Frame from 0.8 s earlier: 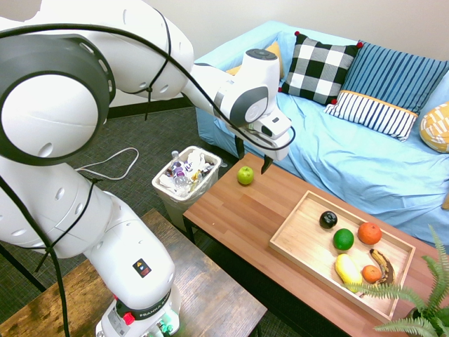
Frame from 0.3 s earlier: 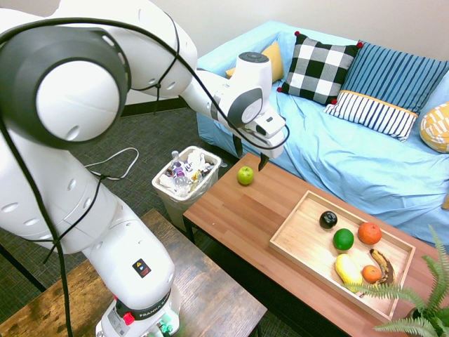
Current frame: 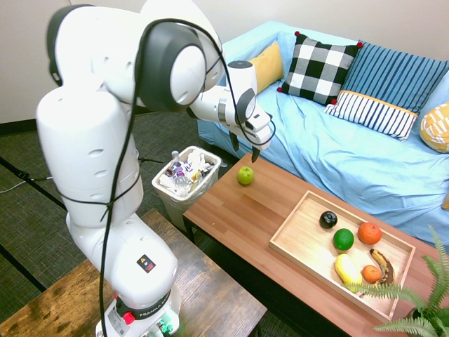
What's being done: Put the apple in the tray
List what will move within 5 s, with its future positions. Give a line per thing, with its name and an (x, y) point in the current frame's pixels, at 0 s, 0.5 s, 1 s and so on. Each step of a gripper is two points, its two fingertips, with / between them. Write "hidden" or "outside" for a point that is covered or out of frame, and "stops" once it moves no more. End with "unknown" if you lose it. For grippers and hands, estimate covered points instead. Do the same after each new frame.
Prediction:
green apple: (246, 176) (246, 176) (246, 176) (246, 176) (246, 176) (266, 167) (300, 196) (310, 224) (310, 234) stops
robot gripper: (236, 150)/(253, 163) (236, 154)/(251, 165) (238, 166)/(251, 176) (239, 173)/(251, 183) (240, 174)/(250, 183) (260, 164)/(271, 174) (293, 192)/(304, 205) (304, 219)/(314, 233) (304, 229)/(313, 244) (308, 225)/(319, 242) (313, 218)/(326, 238)

